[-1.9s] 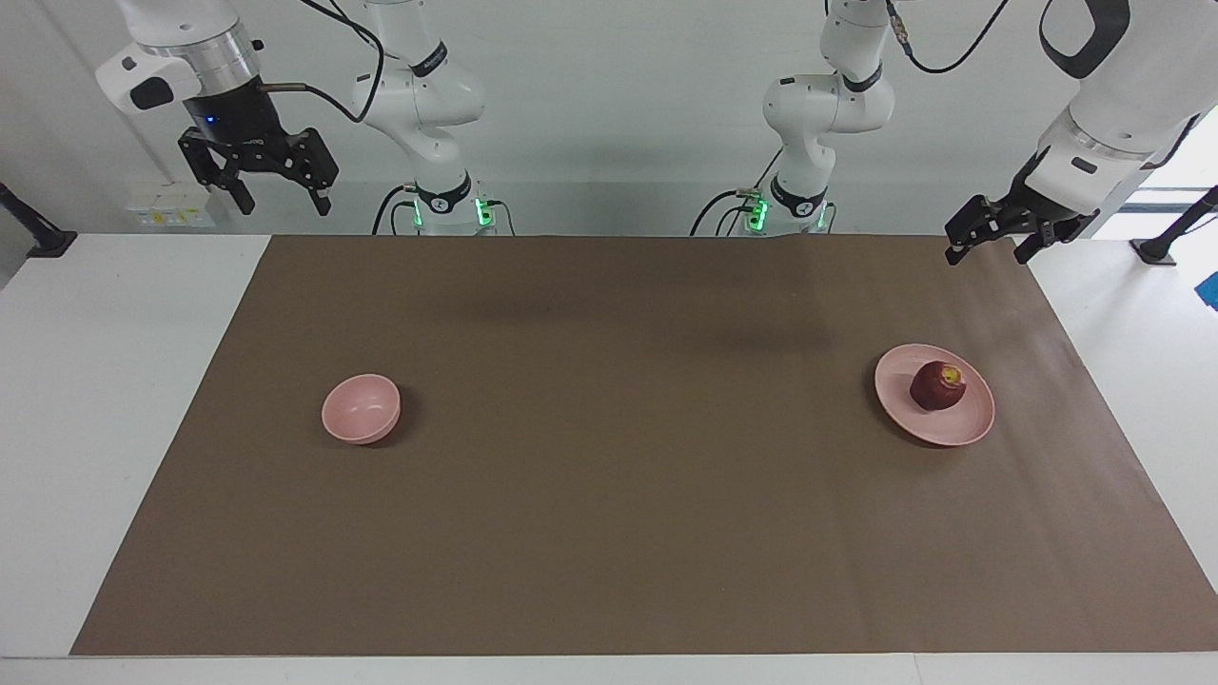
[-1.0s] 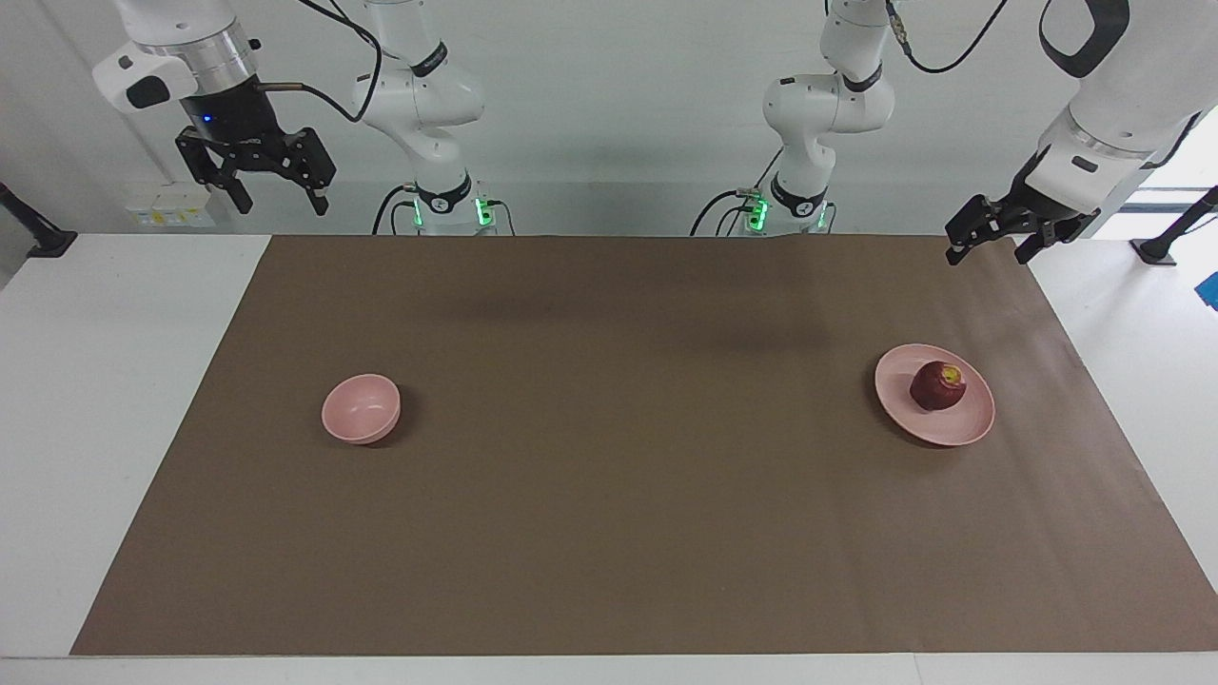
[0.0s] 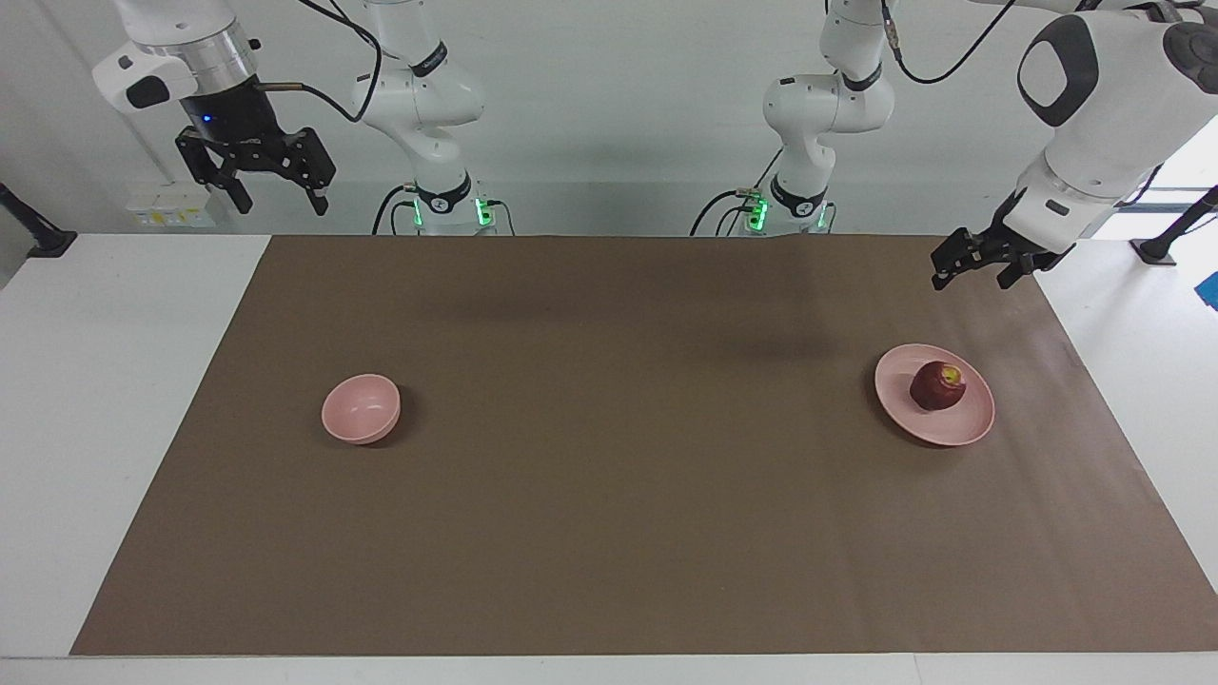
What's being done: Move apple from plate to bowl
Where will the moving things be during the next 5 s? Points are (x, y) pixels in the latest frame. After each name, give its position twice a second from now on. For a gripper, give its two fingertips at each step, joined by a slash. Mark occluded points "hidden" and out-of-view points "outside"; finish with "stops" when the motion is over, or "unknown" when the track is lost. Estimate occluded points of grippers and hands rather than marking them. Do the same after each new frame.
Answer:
dark red apple: (936, 386) (936, 386) (936, 386) (936, 386) (936, 386) (936, 386) (936, 386) (936, 386) (940, 385) (947, 376) (896, 358)
robot's left gripper: (940, 285)/(1001, 284) (940, 315)/(999, 316) (942, 339)/(998, 342) (928, 367)/(981, 370) (918, 382)/(970, 384) (917, 384)/(968, 387) (914, 388)/(965, 390) (910, 392)/(960, 395) (914, 394)/(954, 395) (926, 383)/(968, 385) (878, 361)/(921, 357)
robot's right gripper: (249, 208)/(320, 209) (249, 208)/(320, 209) (249, 208)/(320, 209) (249, 208)/(320, 209) (249, 208)/(320, 209) (249, 208)/(320, 209) (249, 208)/(320, 209) (249, 208)/(320, 209) (251, 208)/(322, 209) (253, 208)/(324, 209) (321, 235)/(382, 227)

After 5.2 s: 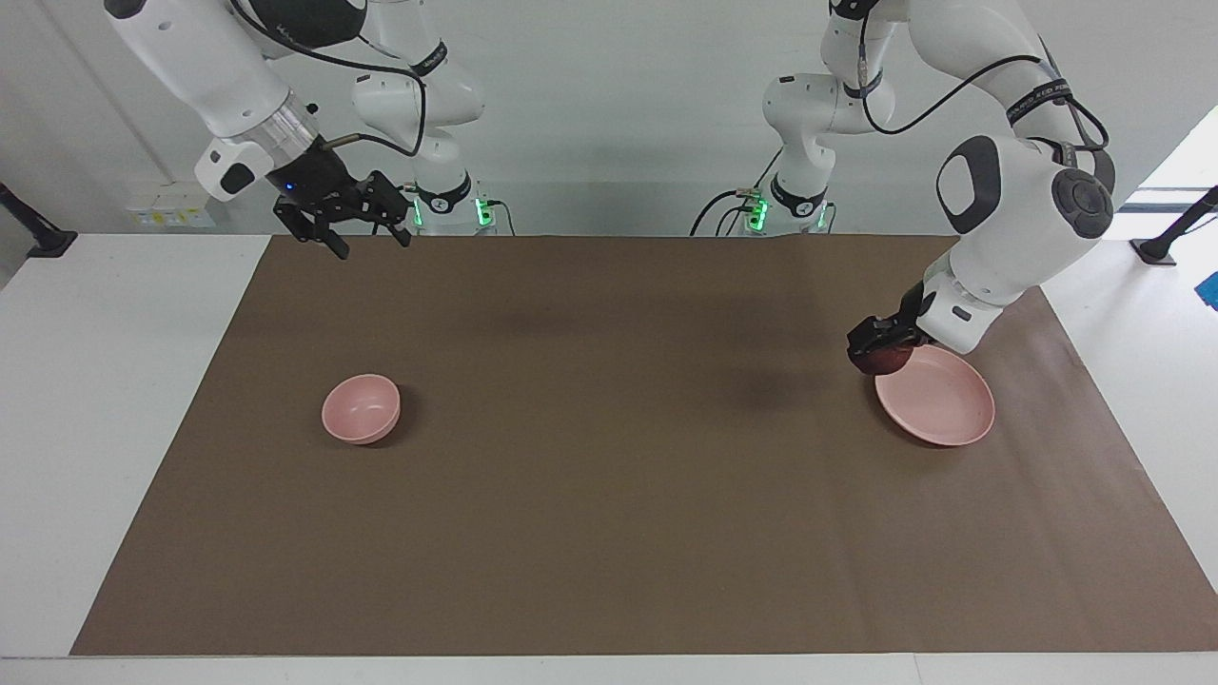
dark red apple: (879, 352) (862, 341) (847, 331) (815, 326) (740, 308) (677, 287) (630, 272) (588, 260) (569, 247) (563, 240) (561, 240)
robot's left gripper: (853, 357)/(893, 353) (842, 351)/(872, 343) (829, 343)/(850, 330) (800, 338)/(817, 323) (723, 320)/(736, 305) (658, 297)/(671, 280) (601, 285)/(613, 260) (563, 274)/(575, 248) (548, 260)/(562, 235) (541, 251)/(556, 227) (540, 253)/(554, 228)
robot's right gripper: (348, 253)/(405, 241) (419, 288)/(465, 268) (471, 294)/(504, 271) (515, 286)/(540, 257) (527, 268)/(547, 237) (537, 264)/(557, 233) (562, 265)/(584, 234) stops

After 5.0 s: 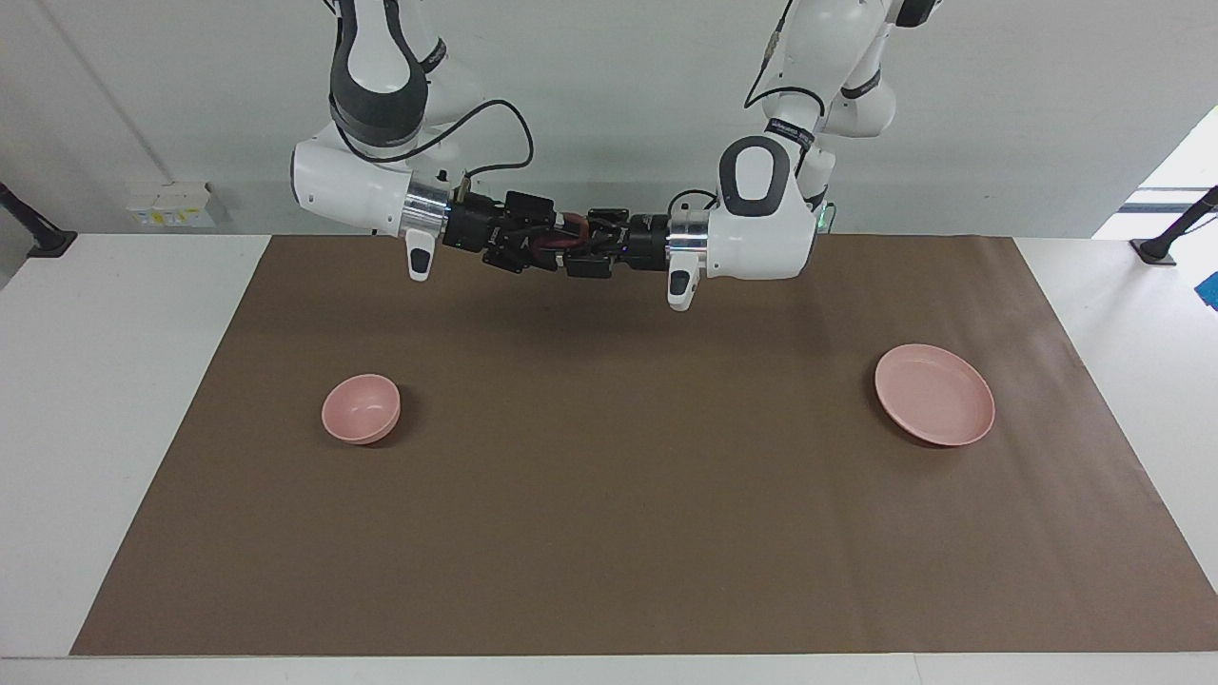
dark red apple: (561, 240) (561, 240) (560, 240) (528, 257) (447, 306) (384, 351) (354, 385) (359, 403) stops
robot's left gripper: (540, 253)/(554, 228) (540, 254)/(553, 229) (543, 259)/(558, 228) (582, 286)/(596, 256) (638, 306)/(664, 283) (691, 319)/(725, 298) (762, 320)/(803, 304) (861, 327)/(916, 322) (941, 306)/(1005, 308) (945, 269)/(1010, 271) (933, 258)/(996, 261)
robot's right gripper: (558, 263)/(579, 233) (559, 262)/(578, 234) (559, 262)/(577, 234) (532, 275)/(553, 251) (431, 322)/(465, 306) (356, 371)/(405, 362) (326, 398)/(380, 389) (333, 415)/(385, 406) stops

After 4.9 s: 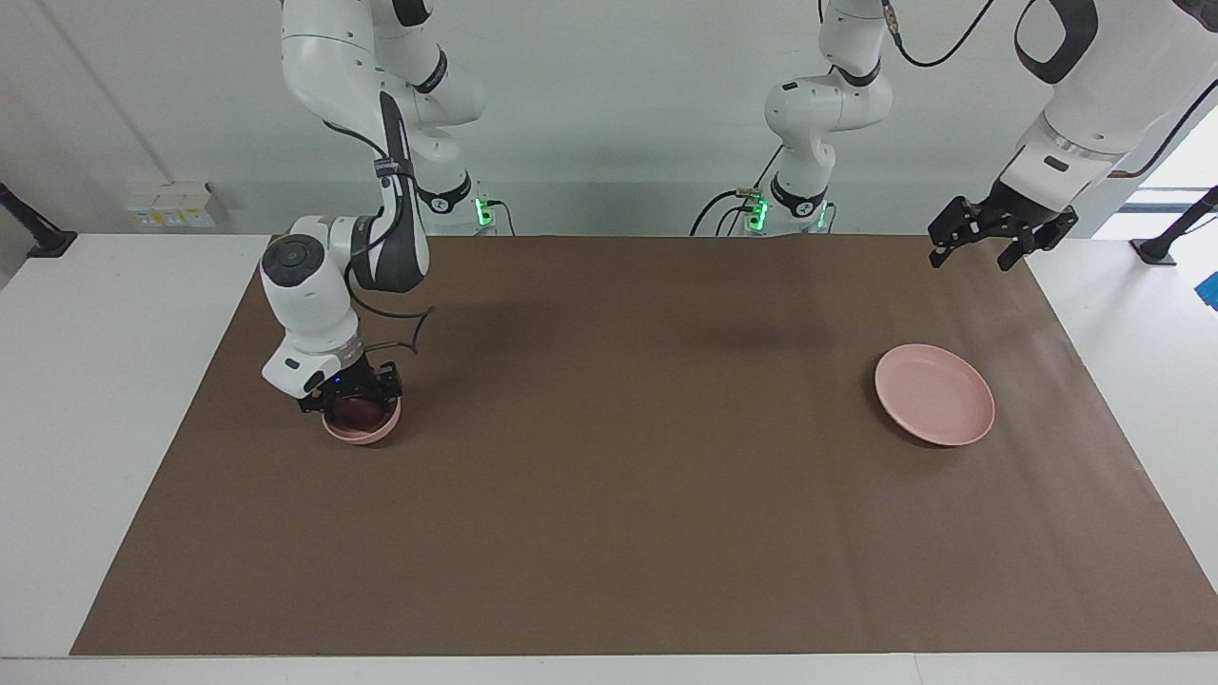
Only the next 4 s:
robot's right gripper: (334, 418)/(385, 408) (330, 417)/(387, 408) (311, 391)/(373, 386) (269, 285)/(339, 284) (250, 225)/(323, 224) (258, 224)/(329, 222) (258, 217)/(330, 215) (254, 215)/(326, 212) (248, 214)/(321, 213)

